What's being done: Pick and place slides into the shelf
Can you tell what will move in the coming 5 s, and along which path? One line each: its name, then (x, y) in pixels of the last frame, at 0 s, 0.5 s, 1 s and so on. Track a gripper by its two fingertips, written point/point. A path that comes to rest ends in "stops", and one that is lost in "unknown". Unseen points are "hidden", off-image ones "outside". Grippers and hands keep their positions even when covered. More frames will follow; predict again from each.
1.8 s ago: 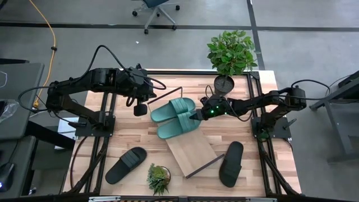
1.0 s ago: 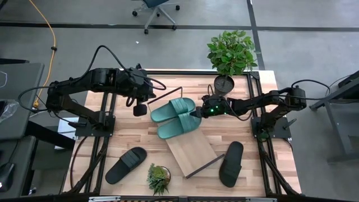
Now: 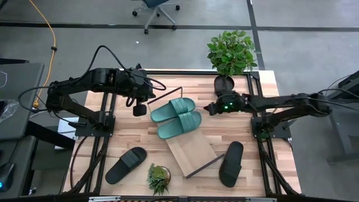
robot's left gripper: (155, 97)/(155, 97) (155, 96)/(155, 96) (155, 96)/(155, 96) (145, 121)/(145, 121) (136, 122)/(136, 122) (134, 132)/(134, 132) (135, 145)/(135, 145) (138, 140)/(138, 140) stops
robot's right gripper: (204, 108)/(206, 108) (220, 115)/(222, 114) (228, 129)/(229, 127) (231, 135)/(231, 133) (235, 139)/(235, 137) (239, 145)/(240, 143) (237, 153)/(238, 151) (237, 158)/(238, 155) (237, 162)/(238, 158) (234, 164)/(235, 160) (231, 169)/(232, 165)

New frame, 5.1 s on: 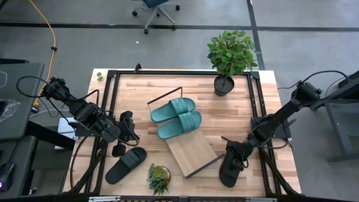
black slide sandal: (231, 164) (231, 164) (232, 165) (235, 165) (238, 163) (242, 161) (241, 158) (238, 150) (240, 143) (244, 135) (245, 126)
robot's right gripper: (230, 170)/(231, 166) (231, 170)/(232, 169) (232, 171)/(232, 171) (236, 171)/(236, 171) (238, 165)/(238, 165) (242, 162)/(242, 162) (242, 158)/(242, 158) (237, 148)/(237, 148) (237, 144)/(237, 144) (244, 128)/(244, 128) (251, 110)/(251, 110)

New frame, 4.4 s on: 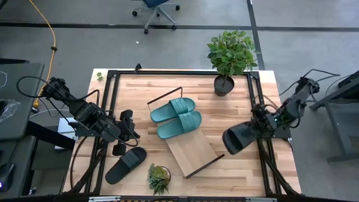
black slide sandal: (243, 136) (245, 128) (246, 119) (246, 111) (237, 111) (226, 108) (218, 110) (203, 120) (192, 130) (195, 133) (195, 135)
robot's right gripper: (242, 133)/(242, 133) (250, 112)/(250, 112) (250, 107)/(250, 107) (244, 109)/(244, 109) (235, 108)/(235, 108) (222, 107)/(222, 107) (213, 110)/(213, 110) (198, 120)/(198, 120) (189, 130)/(189, 130) (191, 133)/(192, 133) (192, 133)/(192, 133)

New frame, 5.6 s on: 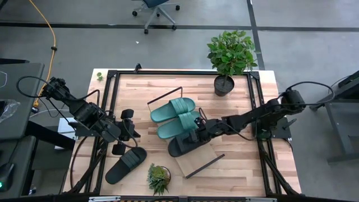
robot's right gripper: (184, 141)/(184, 141) (181, 143)/(181, 143) (181, 140)/(181, 140) (180, 142)/(180, 142) (178, 142)/(178, 142) (178, 142)/(179, 142) (178, 142)/(180, 142) (178, 143)/(180, 143) (179, 143)/(181, 143) (181, 146)/(183, 145) (181, 148)/(183, 148)

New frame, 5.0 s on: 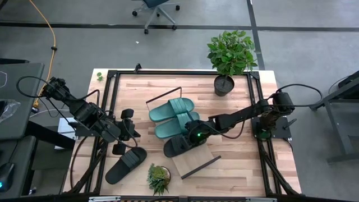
robot's left gripper: (140, 136)/(140, 136) (140, 136)/(140, 136) (140, 136)/(140, 136) (140, 136)/(140, 136) (140, 136)/(140, 136) (129, 148)/(129, 148) (129, 158)/(128, 159) (127, 163)/(124, 167) (126, 165)/(123, 169) (128, 163)/(126, 167) (129, 159)/(127, 163)
robot's right gripper: (181, 148)/(183, 148) (180, 144)/(182, 144) (179, 141)/(181, 140) (180, 141)/(182, 141) (186, 137)/(188, 136) (188, 131)/(189, 130) stops

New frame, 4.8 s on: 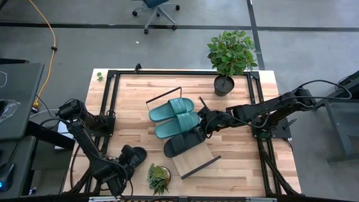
black slide sandal: (126, 166) (127, 164) (128, 163) (128, 161) (129, 161) (129, 161) (128, 161) (130, 159) (149, 144) (163, 126) (175, 116)
robot's left gripper: (129, 160)/(126, 164) (131, 158)/(129, 161) (132, 157)/(130, 160) (132, 153)/(130, 157) (132, 155)/(131, 155) (130, 155)/(130, 155) (128, 153)/(128, 153) (131, 150)/(131, 150) (148, 139)/(148, 139) (158, 115)/(158, 115) (177, 102)/(177, 102)
robot's right gripper: (190, 132)/(191, 130) (190, 132)/(191, 130) (190, 132)/(191, 130) (190, 132)/(191, 130) (190, 132)/(191, 130) (190, 132)/(191, 130) (190, 132)/(191, 130) (185, 134)/(186, 133) (187, 139)/(187, 138) (190, 135)/(190, 132) (196, 124)/(197, 122)

